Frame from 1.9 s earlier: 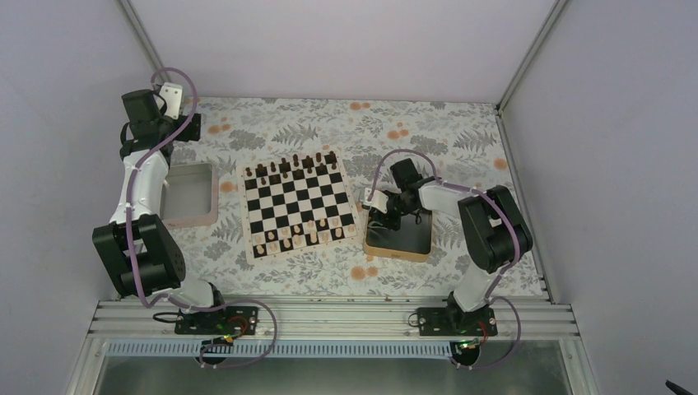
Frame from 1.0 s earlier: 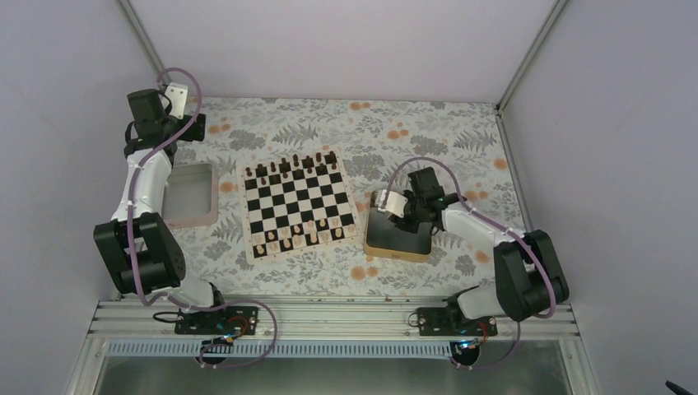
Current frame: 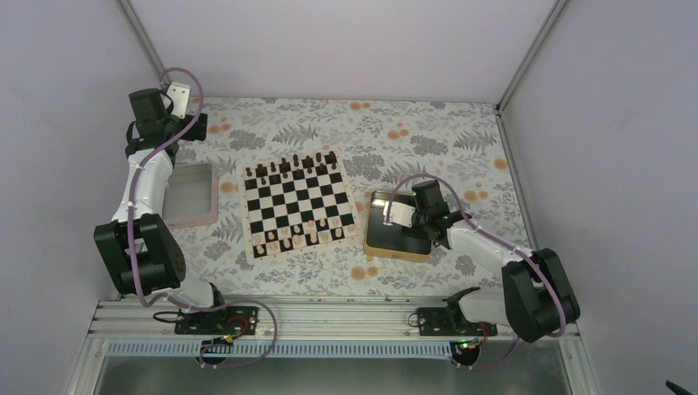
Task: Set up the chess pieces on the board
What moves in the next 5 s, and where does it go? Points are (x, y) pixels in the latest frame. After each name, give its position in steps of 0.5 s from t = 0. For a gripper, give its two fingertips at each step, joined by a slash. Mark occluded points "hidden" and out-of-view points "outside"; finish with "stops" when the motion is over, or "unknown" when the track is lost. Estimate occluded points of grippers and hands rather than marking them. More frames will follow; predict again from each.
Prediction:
robot's right gripper: (405, 222)/(408, 208) (397, 208)/(399, 203) (398, 217)/(400, 213) (394, 219)/(396, 216) (398, 219)/(400, 217) (408, 219)/(411, 216) (409, 222)/(414, 213) (418, 223)/(416, 209) (419, 219)/(412, 207) (415, 217)/(407, 206) (413, 214)/(408, 210)

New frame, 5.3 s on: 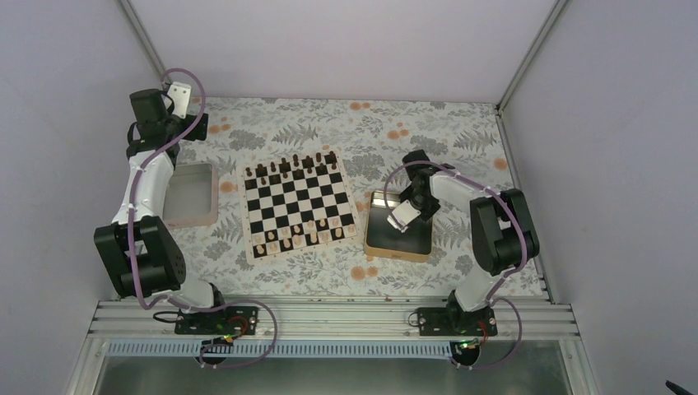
robot's right gripper: (414, 213)/(412, 211) (417, 206)/(415, 204) (428, 204)/(427, 203) (432, 207)/(428, 201) (421, 207)/(417, 199) (425, 216)/(424, 207) (423, 217)/(424, 207) (427, 221)/(428, 210) (428, 218)/(429, 207) (428, 219)/(429, 212) (433, 211)/(433, 209)

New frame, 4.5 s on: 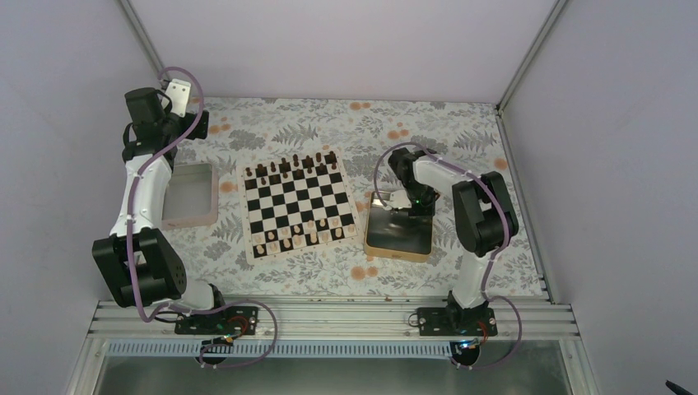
robot's right gripper: (428, 219)/(429, 213) (433, 210)/(434, 208) (440, 195)/(440, 193) (389, 182)/(389, 179) (353, 204)/(353, 202) (349, 212)/(348, 210) (347, 217)/(347, 215) (349, 221)/(346, 213) (352, 222)/(348, 207) (368, 198)/(368, 165) (375, 187)/(379, 151)

